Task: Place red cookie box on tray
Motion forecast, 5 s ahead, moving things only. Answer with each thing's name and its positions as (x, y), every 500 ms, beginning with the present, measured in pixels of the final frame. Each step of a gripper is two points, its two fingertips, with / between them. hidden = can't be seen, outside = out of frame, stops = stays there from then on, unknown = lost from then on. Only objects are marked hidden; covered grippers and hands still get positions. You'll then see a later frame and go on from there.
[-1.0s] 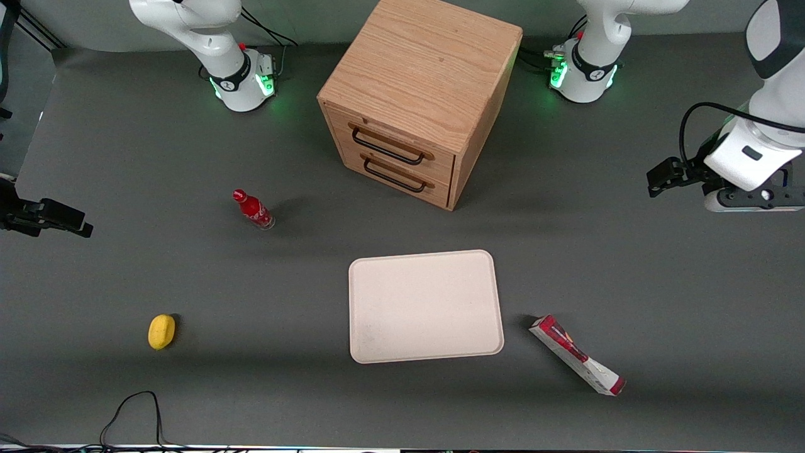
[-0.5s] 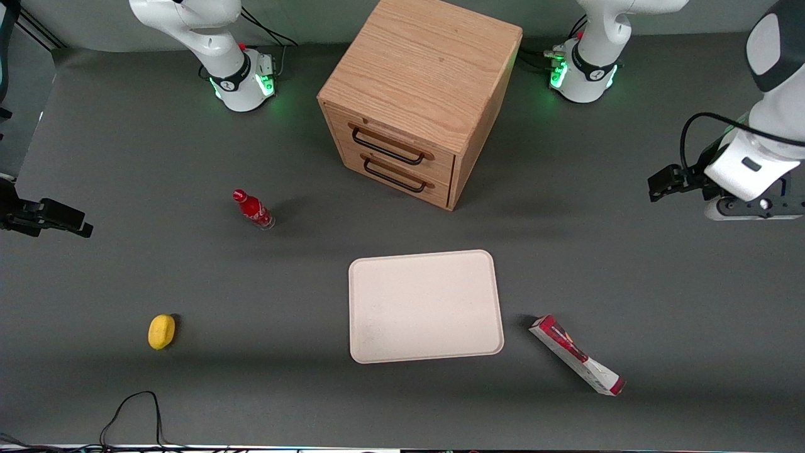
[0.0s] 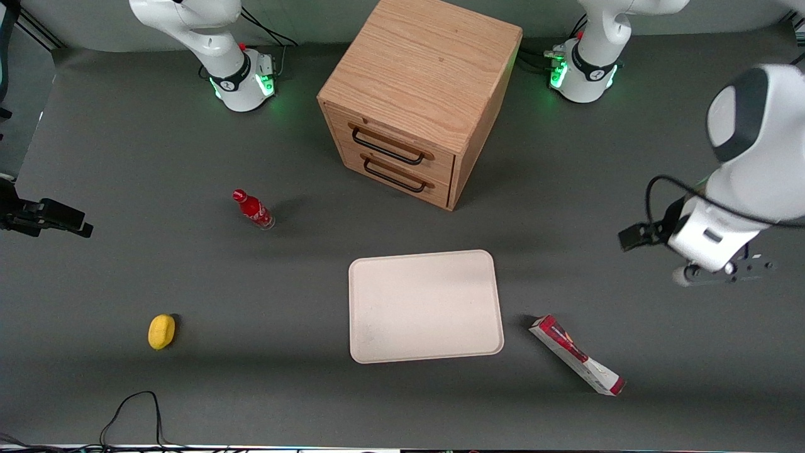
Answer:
red and white cookie box: (576, 355) (576, 355) (576, 355) (576, 355) (579, 348) (560, 318) (496, 294) (475, 291) (478, 294) stops
gripper: (625, 246)/(672, 240) (570, 321)/(599, 294) (565, 355)/(588, 327) (574, 356)/(587, 339) (582, 346)/(583, 345) (564, 317)/(565, 316) (492, 289)/(493, 289) (471, 289)/(472, 289) (477, 295)/(478, 295) (475, 303)/(501, 298) (548, 275)/(595, 271)

